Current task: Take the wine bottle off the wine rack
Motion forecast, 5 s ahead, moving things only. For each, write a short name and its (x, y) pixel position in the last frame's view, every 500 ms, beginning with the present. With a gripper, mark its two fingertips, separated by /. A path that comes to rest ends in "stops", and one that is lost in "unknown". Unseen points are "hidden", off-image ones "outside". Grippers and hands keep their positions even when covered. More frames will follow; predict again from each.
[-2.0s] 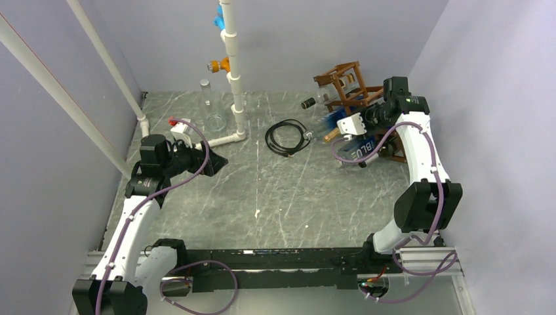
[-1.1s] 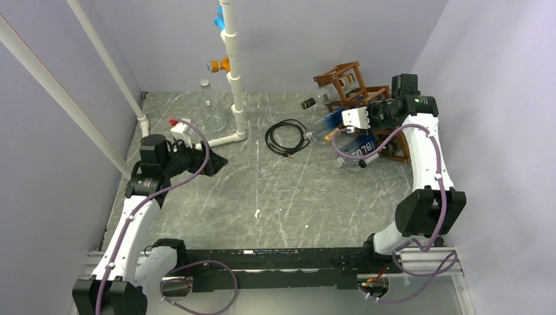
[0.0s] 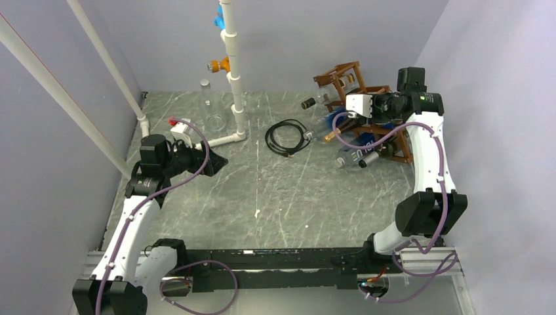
clear glass bottle with dark label: hidden (394, 111) (394, 109) (393, 105) (392, 102) (389, 100) (383, 98) (376, 99) (364, 108) (339, 132) (314, 158)
robot's left gripper: (208, 155)/(227, 160) (208, 155)/(227, 160) (208, 155)/(227, 160) (208, 155)/(227, 160) (208, 155)/(227, 160) (208, 155)/(227, 160) (208, 155)/(227, 160) (208, 155)/(227, 160) (208, 155)/(227, 160) (214, 155)/(230, 161) (231, 162)/(245, 171)
robot's right gripper: (367, 115)/(367, 105) (369, 111)/(371, 101) (374, 104)/(377, 94) (378, 97)/(383, 87) (378, 91)/(384, 82) (378, 85)/(384, 76) (376, 82)/(383, 73) (371, 82)/(378, 74) (363, 87)/(370, 78) (330, 114)/(334, 106) (301, 148)/(302, 140)

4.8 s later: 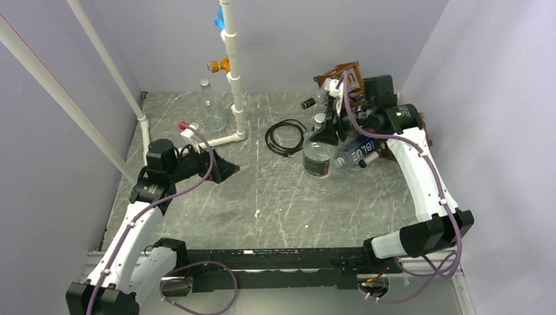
clear glass bottle with dark label: (318, 152) (306, 169) (298, 183) (299, 186) stops
robot's left gripper: (224, 160)/(239, 167) (240, 165)/(254, 178) (249, 163)/(263, 177) (254, 165)/(269, 180) (255, 172)/(270, 187) (259, 174)/(274, 189) (259, 167)/(274, 183) (266, 167)/(279, 185) (281, 168)/(291, 193) (293, 161)/(304, 185) (303, 162)/(312, 184)
robot's right gripper: (309, 138)/(311, 130) (289, 165)/(289, 157) (286, 172)/(286, 164) (290, 180)/(289, 172) (294, 190)/(290, 174) (306, 194)/(300, 166) (316, 194)/(312, 166) stops

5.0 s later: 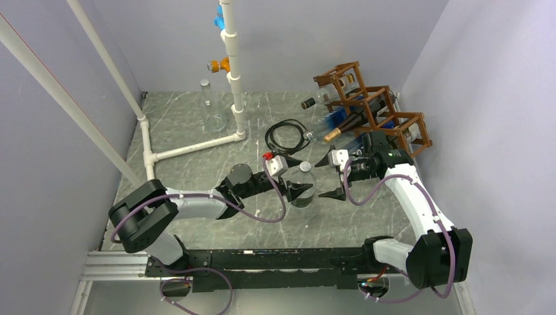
clear glass bottle with dark label: (303, 188) (303, 188) (303, 188) (289, 185) (274, 183) (258, 180) (242, 176) (224, 167) (209, 152) (197, 141) (191, 130)
robot's left gripper: (304, 163)/(313, 184) (311, 165)/(317, 180) (312, 170)/(315, 176) (302, 170)/(306, 177) (285, 165)/(290, 172) (259, 157)/(265, 162) (243, 151)/(250, 155) (218, 137)/(226, 139) (198, 126)/(207, 126) (184, 114)/(192, 113) (176, 105)/(184, 104)

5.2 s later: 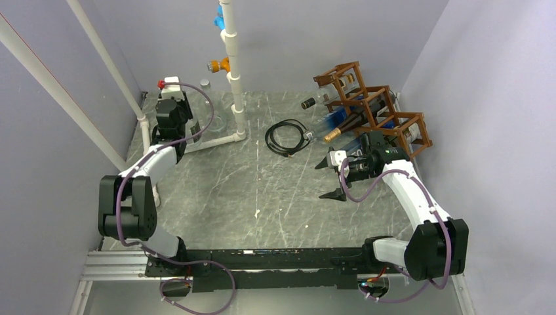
robot's left gripper: (175, 100)/(184, 99) (173, 96)/(181, 95) (174, 94)/(182, 93) (169, 85)/(183, 83) (157, 77)/(183, 75) (169, 93)/(194, 91) (177, 117)/(201, 118) (195, 145)/(217, 147) (203, 154)/(222, 157) stops
robot's right gripper: (319, 196)/(315, 169) (320, 197)/(315, 169) (320, 197)/(315, 170) (320, 197)/(315, 170) (320, 197)/(315, 170) (321, 195)/(318, 168) (326, 169)/(330, 142) (334, 149)/(346, 124) (341, 149)/(352, 123) (353, 165)/(357, 137) (377, 175)/(373, 147)

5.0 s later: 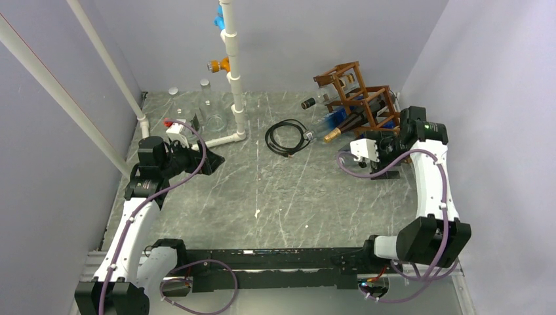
dark green wine bottle: (393, 144) hidden hidden hidden hidden hidden hidden hidden hidden (375, 163) (369, 167)
robot's right gripper: (378, 175)/(374, 147) (377, 170)/(369, 147) (374, 165)/(368, 150) (372, 159)/(368, 150) (366, 162)/(363, 153) (359, 167)/(355, 159) (350, 173)/(347, 165) (346, 172)/(343, 164) (351, 162)/(350, 153) (351, 159)/(350, 150) (353, 171)/(354, 162)

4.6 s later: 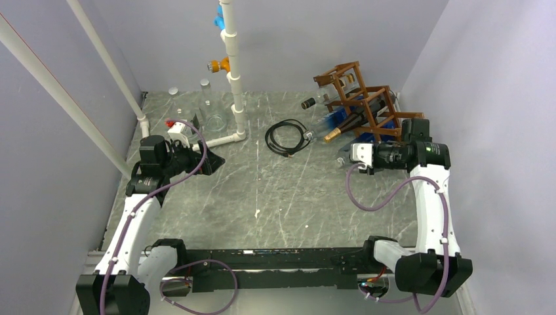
dark green wine bottle: (375, 163) (367, 169) (356, 176) (343, 180) (336, 181) (328, 182) stops
robot's left gripper: (205, 157)/(224, 160) (205, 157)/(224, 160) (208, 157)/(225, 161) (220, 159)/(235, 166) (244, 164)/(258, 177) (259, 163)/(272, 180) (269, 167)/(282, 186) (281, 164)/(293, 187) (301, 158)/(309, 184) (322, 153)/(329, 181) (328, 152)/(337, 177)
robot's right gripper: (351, 161)/(351, 152) (353, 172)/(353, 163) (347, 175)/(348, 166) (340, 173)/(341, 164) (326, 173)/(326, 165) (317, 173)/(317, 165) (316, 180)/(315, 163) (321, 184)/(321, 157) (333, 183)/(337, 157) (334, 188)/(339, 162) (334, 187)/(340, 161)

